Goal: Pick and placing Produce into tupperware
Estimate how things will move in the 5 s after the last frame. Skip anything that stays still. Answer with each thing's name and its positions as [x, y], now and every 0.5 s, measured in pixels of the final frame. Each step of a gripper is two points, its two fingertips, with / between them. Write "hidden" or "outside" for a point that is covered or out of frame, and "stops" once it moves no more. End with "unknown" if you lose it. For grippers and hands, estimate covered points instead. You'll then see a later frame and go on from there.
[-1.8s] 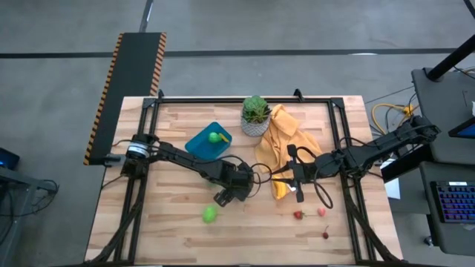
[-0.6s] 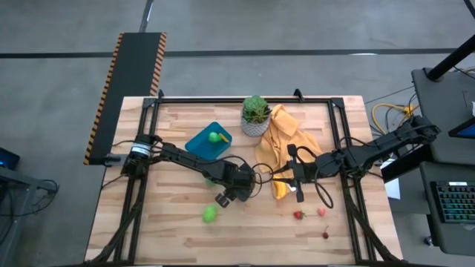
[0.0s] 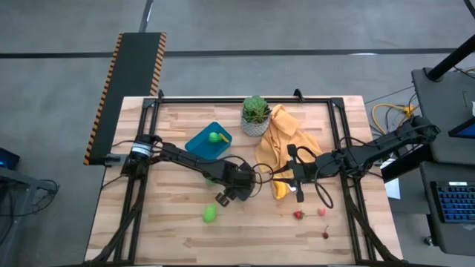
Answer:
robot's left gripper: [243, 187]/[239, 192] [244, 186]/[239, 191] [245, 186]/[241, 191] [244, 176]/[240, 182] [237, 161]/[234, 167] [225, 138]/[223, 145] [216, 127]/[216, 133] [218, 129]/[216, 135] [217, 127]/[215, 133] [217, 130]/[215, 136] [220, 128]/[219, 134]

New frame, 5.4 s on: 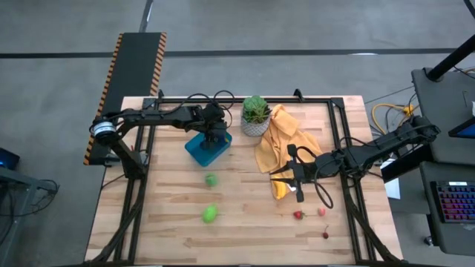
robot's left gripper: [220, 127]/[218, 135] [225, 124]/[225, 134] [227, 135]/[226, 146] [202, 152]/[202, 164] [205, 158]/[205, 170] [211, 159]/[211, 171] stops
robot's right gripper: [270, 178]/[270, 175] [270, 178]/[270, 175] [270, 178]/[270, 175] [270, 178]/[269, 175] [270, 178]/[269, 175] [270, 178]/[269, 175] [270, 180]/[269, 176] [273, 193]/[268, 178] [272, 189]/[269, 176] [272, 185]/[273, 174] [273, 184]/[277, 175]

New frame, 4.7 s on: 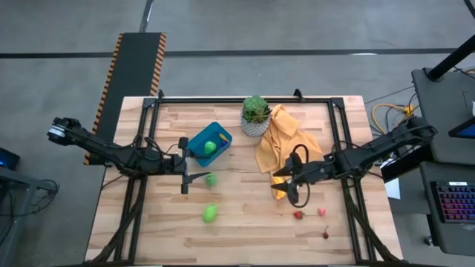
robot's right gripper: [271, 186]/[273, 176] [278, 180]/[283, 171] [275, 187]/[281, 177] [282, 189]/[289, 178] [291, 188]/[299, 178] [298, 198]/[308, 190] [288, 193]/[298, 187] [278, 189]/[287, 182] [277, 188]/[286, 182] stops

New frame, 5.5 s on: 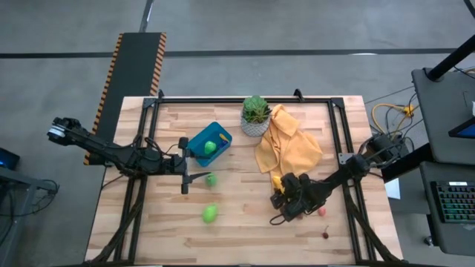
yellow banana: [279, 187] [279, 187] [279, 187] [276, 188] [273, 187] [270, 184] [265, 180] [253, 170] [242, 160] [232, 148] [224, 134]
robot's left gripper: [211, 159]/[211, 171] [211, 159]/[211, 171] [211, 159]/[211, 171] [211, 159]/[211, 171] [211, 159]/[211, 171] [211, 159]/[211, 171] [211, 159]/[211, 171] [211, 159]/[211, 171] [204, 156]/[204, 168] [197, 154]/[197, 166] [195, 153]/[196, 165]
robot's right gripper: [275, 188]/[283, 183] [275, 188]/[282, 183] [275, 187]/[282, 183] [274, 188]/[280, 184] [268, 188]/[273, 184] [268, 186]/[273, 181] [262, 183]/[267, 178] [250, 171]/[254, 165] [241, 160]/[246, 154] [226, 153]/[229, 146] [221, 140]/[224, 134]

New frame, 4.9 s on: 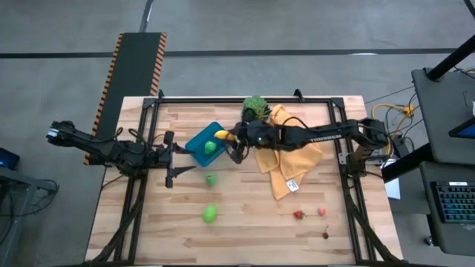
yellow banana: [226, 136] [218, 128] [217, 129] [217, 130] [217, 130] [217, 131] [215, 134] [212, 137] stops
robot's right gripper: [223, 140]/[226, 133] [214, 132]/[216, 126] [213, 132]/[216, 126] [215, 132]/[218, 127] [215, 132]/[218, 127] [216, 133]/[218, 128] [216, 134]/[219, 128] [214, 136]/[217, 130] [220, 147]/[221, 139] [261, 167]/[261, 158] [297, 197]/[294, 189]

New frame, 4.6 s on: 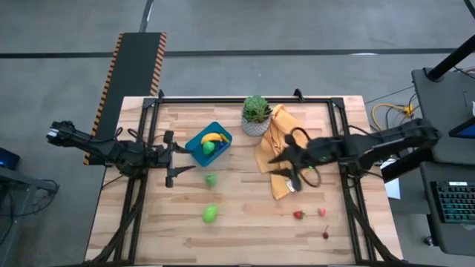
red strawberry: [299, 215] [299, 215] [299, 215] [299, 215] [299, 215] [299, 215] [299, 215] [299, 216] [297, 216] [282, 204] [264, 189]
robot's left gripper: [196, 153]/[196, 165] [199, 154]/[200, 166] [207, 159]/[208, 170] [212, 161]/[213, 172] [212, 160]/[212, 172] [212, 161]/[212, 172] [212, 161]/[212, 172] [212, 161]/[212, 172] [212, 161]/[212, 172] [212, 161]/[212, 172] [211, 156]/[213, 167]
robot's right gripper: [269, 172]/[268, 164] [300, 202]/[298, 194] [308, 212]/[308, 204] [309, 218]/[311, 211] [306, 219]/[308, 212] [304, 217]/[306, 210] [305, 216]/[306, 210] [305, 214]/[305, 213] [304, 214]/[304, 214] [293, 209]/[293, 209] [270, 195]/[270, 195]

